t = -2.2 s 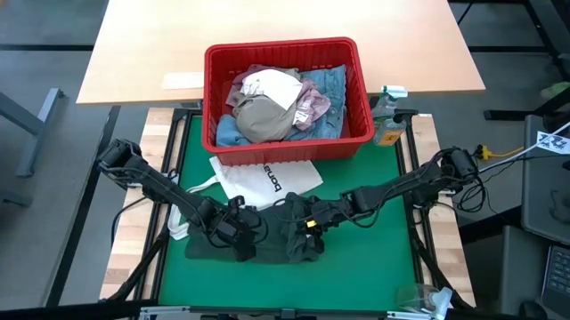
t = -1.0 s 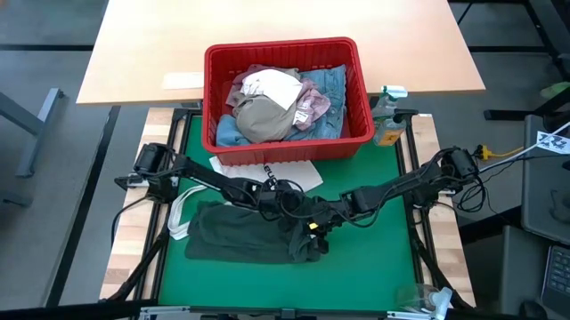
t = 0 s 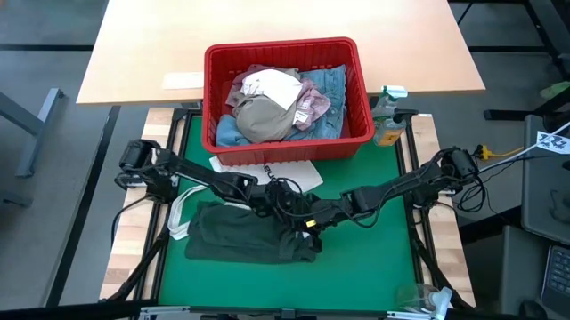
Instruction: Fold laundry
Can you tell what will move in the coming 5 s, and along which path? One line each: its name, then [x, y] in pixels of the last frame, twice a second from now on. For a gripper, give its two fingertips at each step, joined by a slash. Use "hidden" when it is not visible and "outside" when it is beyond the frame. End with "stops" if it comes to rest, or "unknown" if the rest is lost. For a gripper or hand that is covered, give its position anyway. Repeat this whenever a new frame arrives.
dark green garment: [250, 233] [244, 235] [237, 237] [234, 238] stops
robot's left gripper: [294, 215]/[294, 215] [267, 225]/[267, 225] [229, 243]/[229, 243] [197, 242]/[197, 242] [196, 236]/[196, 236] [187, 230]/[191, 234] [195, 238]/[197, 243] [221, 241]/[223, 248] [249, 259]/[248, 270] [256, 263]/[255, 274] [258, 262]/[257, 270]
robot's right gripper: [292, 229]/[292, 229] [268, 227]/[268, 227] [228, 234]/[228, 234] [211, 232]/[211, 232] [209, 225]/[209, 225] [208, 227]/[208, 223] [220, 228]/[219, 218] [264, 233]/[263, 224] [276, 216]/[274, 208] [276, 219]/[273, 211] [272, 221]/[269, 213]

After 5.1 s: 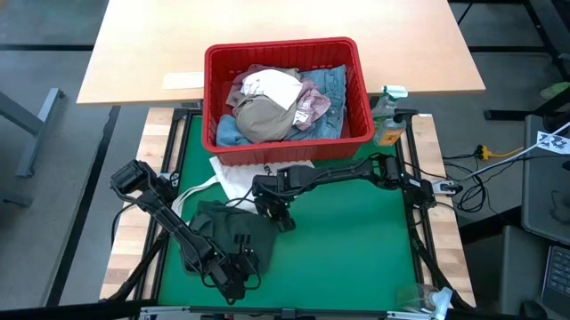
dark green garment: [231, 237] [232, 239] [239, 239] [244, 239] [246, 239] stops
robot's left gripper: [258, 262]/[257, 269] [259, 268]/[259, 268] [263, 269]/[263, 269] [264, 266]/[262, 273] [258, 264]/[257, 270] [236, 242]/[236, 248] [212, 219]/[213, 224] [197, 217]/[198, 222] [218, 254]/[219, 260] [222, 250]/[224, 256] [223, 235]/[229, 243]
robot's right gripper: [272, 223]/[270, 216] [273, 223]/[273, 222] [288, 226]/[288, 226] [295, 229]/[294, 228] [299, 227]/[296, 220] [280, 247]/[276, 240] [292, 247]/[288, 240] [292, 246]/[288, 239] [277, 244]/[272, 236] stops

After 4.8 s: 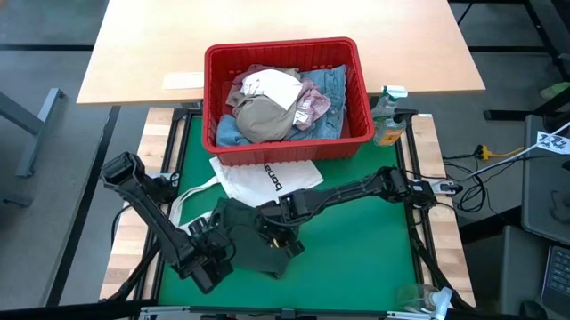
robot's left gripper: [222, 239]/[225, 246] [220, 232]/[228, 239] [218, 229]/[220, 231] [208, 220]/[208, 220] [207, 216]/[209, 221] [203, 219]/[206, 225] [194, 235]/[197, 240] [203, 259]/[205, 267] [210, 251]/[215, 262] [207, 248]/[207, 248] [203, 243]/[203, 243]
robot's right gripper: [277, 245]/[272, 237] [273, 249]/[268, 241] [277, 247]/[275, 238] [286, 257]/[283, 248] stops

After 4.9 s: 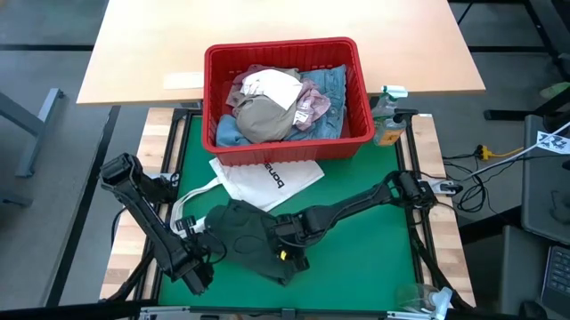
dark green garment: [253, 241] [255, 241] [258, 242] [262, 244] [265, 246] stops
robot's left gripper: [202, 242]/[202, 242] [205, 244]/[205, 244] [204, 246]/[204, 246] [203, 263]/[203, 265] [211, 256]/[212, 264] [214, 250]/[215, 258] [216, 232]/[216, 240] [225, 209]/[224, 217] [237, 222]/[238, 229] [229, 223]/[231, 229] [225, 215]/[228, 221]
robot's right gripper: [285, 257]/[283, 249] [275, 281]/[272, 272] [300, 284]/[296, 276] [314, 281]/[310, 273] [310, 284]/[306, 276] [308, 279]/[303, 270] [315, 255]/[310, 247] [329, 240]/[324, 230] [311, 237]/[309, 228] [311, 243]/[310, 235] [317, 246]/[316, 238]

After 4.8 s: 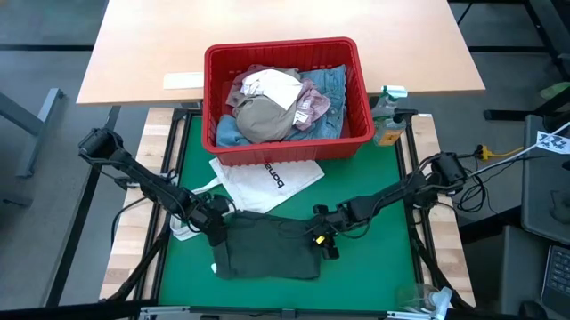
dark green garment: [267, 246] [269, 246] [271, 246] [271, 246] [271, 246] [271, 247] [271, 247] [275, 242] [280, 236] stops
robot's left gripper: [224, 220]/[226, 226] [230, 217]/[232, 223] [235, 219]/[237, 225] [235, 220]/[237, 226] [234, 220]/[236, 226] [231, 223]/[234, 229] [235, 223]/[235, 223] [238, 211]/[238, 211] [241, 196]/[242, 197] [241, 193]/[243, 198] [251, 201]/[252, 206]
robot's right gripper: [315, 246]/[313, 238] [316, 246]/[315, 237] [309, 230]/[309, 221] [308, 227]/[309, 219] [311, 234]/[311, 227] [311, 233]/[311, 232] [311, 233]/[311, 233] [322, 230]/[322, 230] [330, 226]/[330, 226] [330, 226]/[330, 221] [335, 218]/[335, 209]

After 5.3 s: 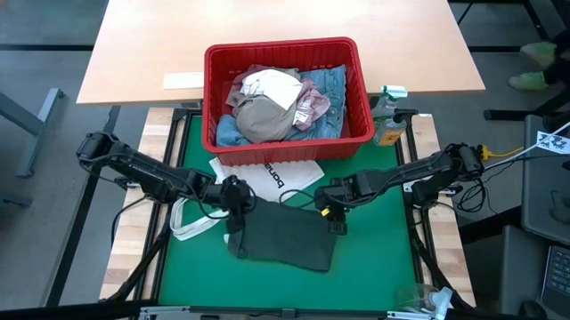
beige garment: [265, 110] [265, 110] [265, 110] [265, 110] [265, 110] [266, 111] [267, 108] [263, 101] [257, 92] [258, 94] [265, 107]
small white cloth: [273, 88] [273, 88] [273, 88] [273, 88] [273, 88] [273, 88] [274, 83] [279, 88] [285, 102] [289, 110] hidden
robot's left gripper: [251, 208]/[251, 212] [253, 208]/[254, 213] [274, 162]/[278, 174] [257, 94]/[265, 101] [246, 99]/[253, 105] [253, 112]/[257, 117] [260, 107]/[260, 108] [250, 80]/[250, 81] [228, 57]/[228, 57] [237, 70]/[237, 71] [244, 85]/[243, 85]
robot's right gripper: [327, 218]/[328, 208] [308, 223]/[307, 212] [308, 222]/[307, 212] [308, 222]/[307, 212] [307, 220]/[306, 210] [307, 220]/[306, 210] [308, 220]/[306, 210] [305, 212]/[305, 201] [301, 169]/[306, 158] [290, 157]/[294, 146] [287, 153]/[290, 144]

